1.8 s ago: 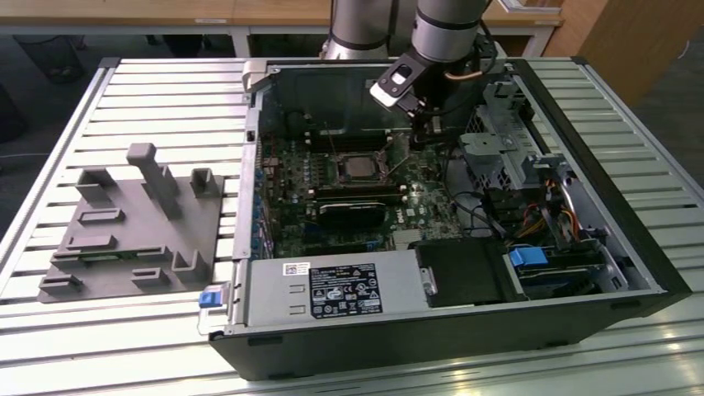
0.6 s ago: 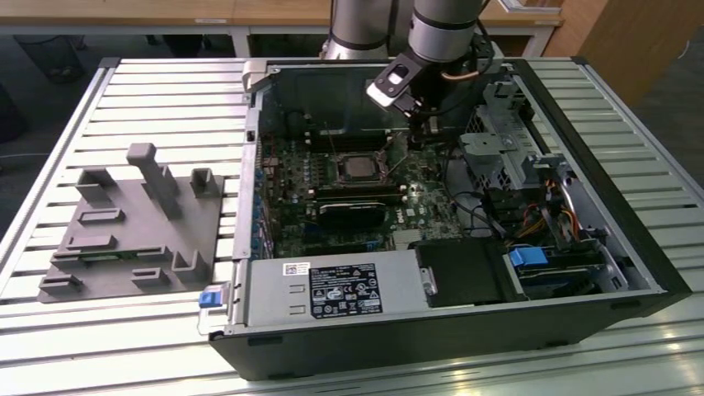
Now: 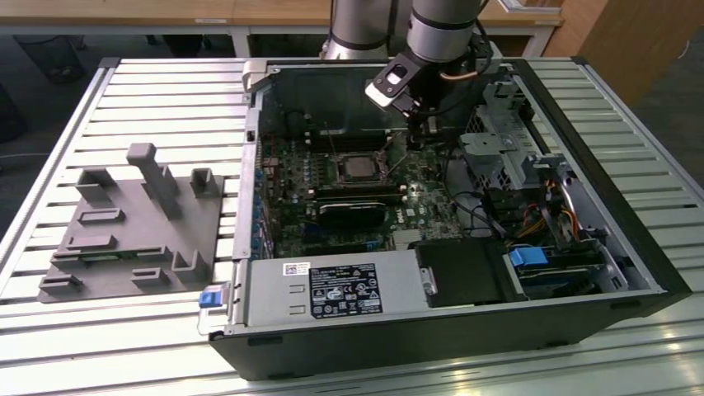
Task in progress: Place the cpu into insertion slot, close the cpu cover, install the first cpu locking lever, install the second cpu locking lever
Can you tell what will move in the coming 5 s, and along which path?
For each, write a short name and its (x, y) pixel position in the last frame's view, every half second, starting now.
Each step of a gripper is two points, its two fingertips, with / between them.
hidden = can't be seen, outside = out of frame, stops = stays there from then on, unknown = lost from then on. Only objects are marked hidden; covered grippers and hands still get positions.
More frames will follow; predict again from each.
gripper: (420, 167)/(419, 165) (419, 167)/(418, 166) (418, 167)/(417, 166) (417, 167)/(416, 166) (415, 167)/(415, 166) (414, 167)/(413, 166) (410, 168)/(409, 166) (406, 168)/(406, 167) (404, 168)/(404, 167) stops

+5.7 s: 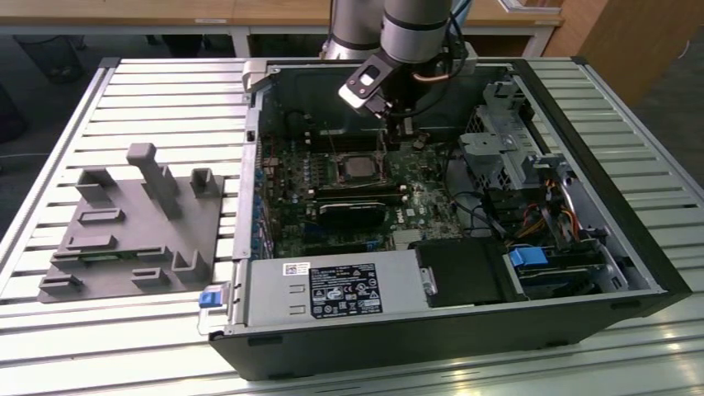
gripper: (399, 169)/(398, 168) (398, 169)/(397, 168) (397, 169)/(396, 168) (395, 169)/(395, 168) (393, 170)/(393, 168) (392, 170)/(391, 169) (390, 170)/(390, 169) (389, 171)/(388, 169) (386, 172)/(386, 171) (382, 175)/(382, 174) (375, 177)/(375, 176)

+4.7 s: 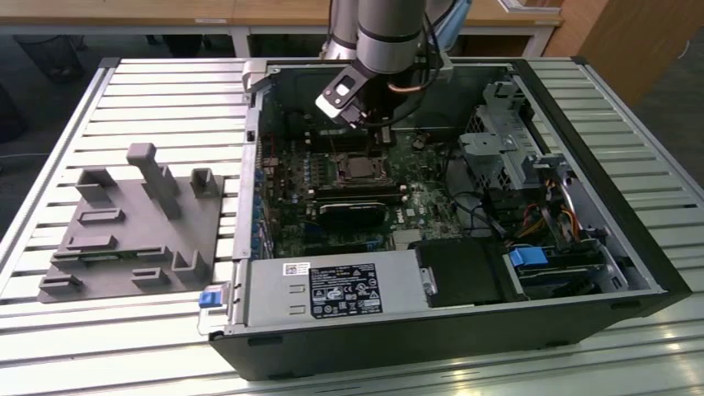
metal cpu locking lever: (375, 163) (371, 166) (368, 169) (366, 172) (364, 175) stops
gripper: (380, 176)/(380, 175) (372, 178)/(371, 177) (362, 181)/(362, 179) (359, 183)/(358, 182) stops

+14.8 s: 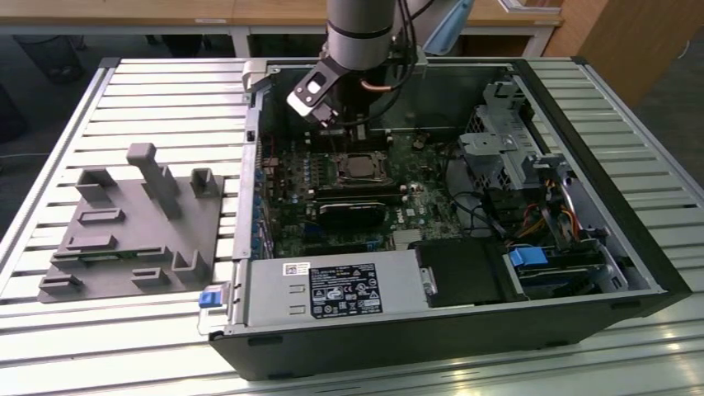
gripper: (358, 174)/(357, 173) (358, 165)/(358, 164) (358, 159)/(358, 158) (357, 159)/(357, 158) stops

